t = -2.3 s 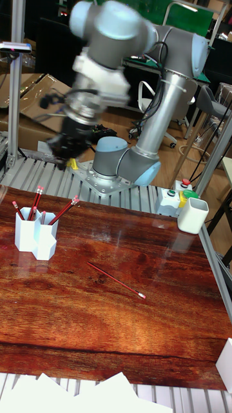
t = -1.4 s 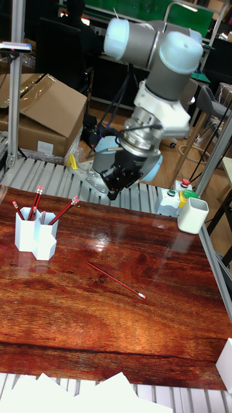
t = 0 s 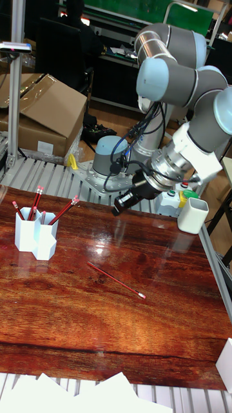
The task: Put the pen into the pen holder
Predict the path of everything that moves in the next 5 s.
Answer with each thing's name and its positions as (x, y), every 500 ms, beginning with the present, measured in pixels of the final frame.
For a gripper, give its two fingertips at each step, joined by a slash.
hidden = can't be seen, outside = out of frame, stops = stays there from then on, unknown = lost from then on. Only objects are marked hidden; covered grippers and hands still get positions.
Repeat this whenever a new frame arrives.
black two-finger gripper: (115, 214)/(116, 213) (112, 212)/(114, 211) (112, 221)/(113, 219) (115, 245)/(116, 243) (117, 264)/(118, 262) (113, 262)/(114, 259) (109, 260)/(111, 257) (109, 264)/(112, 261) (114, 272)/(116, 269) (117, 275)/(119, 272) (120, 277)/(121, 275)

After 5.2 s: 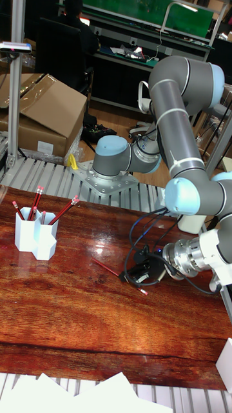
red pencil with pink eraser: (120, 276) (119, 277) (119, 278) (119, 277) (120, 269) (120, 261) (122, 256) (128, 256) (127, 240) (125, 221) (126, 209)
black two-finger gripper: (121, 278)/(123, 276) (121, 279)/(123, 277) (121, 280)/(123, 278) (121, 279)/(123, 277) (121, 271)/(123, 269) (121, 262)/(123, 261) (123, 257)/(124, 255) (129, 257)/(130, 255) (128, 241)/(130, 240) (127, 222)/(129, 221) (128, 210)/(130, 209)

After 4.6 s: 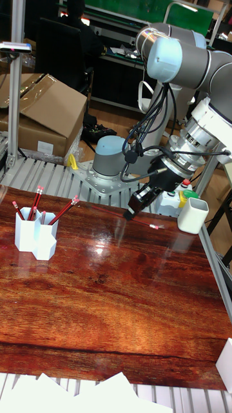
red pencil with pink eraser: (124, 217) (127, 207) (130, 194) (133, 181) (125, 179) (115, 176) (103, 173) (91, 170) (88, 173) (87, 179) (84, 179)
black two-finger gripper: (126, 218)/(128, 217) (128, 208)/(130, 207) (131, 194)/(133, 193) (133, 181)/(136, 180) (125, 179)/(128, 178) (115, 176)/(118, 176) (103, 173)/(106, 172) (91, 169)/(94, 168) (88, 172)/(91, 171) (86, 177)/(90, 176) (84, 178)/(87, 176)

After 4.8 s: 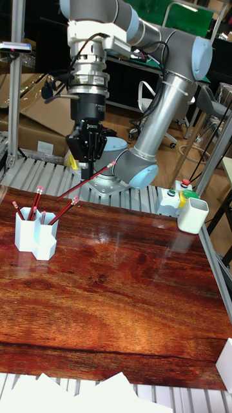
red pencil with pink eraser: (86, 181) (81, 176) (75, 172) (72, 172) (71, 176) (70, 182) (68, 189) (68, 192) (66, 195) (64, 196) (57, 197)
black two-finger gripper: (86, 180)/(90, 178) (80, 175)/(84, 174) (74, 171)/(78, 169) (71, 170)/(75, 169) (70, 174)/(74, 173) (68, 181)/(72, 179) (67, 187)/(71, 186) (67, 190)/(71, 189) (65, 193)/(69, 192) (62, 194)/(67, 193) (55, 194)/(60, 194)

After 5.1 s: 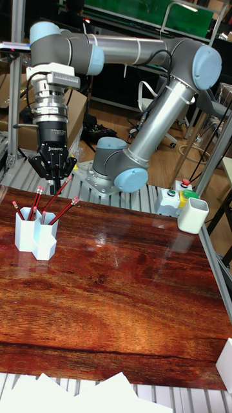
red pencil with pink eraser: (55, 197) (58, 197) (58, 198) (57, 199) (56, 200) (55, 204) (51, 213) (45, 225) (43, 230) stops
black two-finger gripper: (54, 195)/(58, 194) (56, 195)/(61, 194) (56, 195)/(60, 195) (54, 197)/(59, 196) (53, 197)/(58, 196) (52, 202)/(57, 201) (51, 204)/(56, 203) (49, 206)/(56, 204) (50, 202)/(56, 201) (51, 196)/(55, 195) (45, 180)/(48, 181)

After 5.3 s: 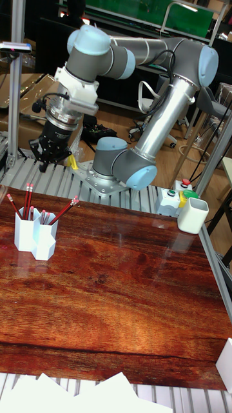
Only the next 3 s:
black two-finger gripper: (41, 171)/(44, 172) (43, 173)/(46, 174) (57, 175)/(60, 176) (86, 176)/(89, 177) (101, 182)/(103, 183) (115, 192)/(118, 193) (118, 196)/(121, 197)

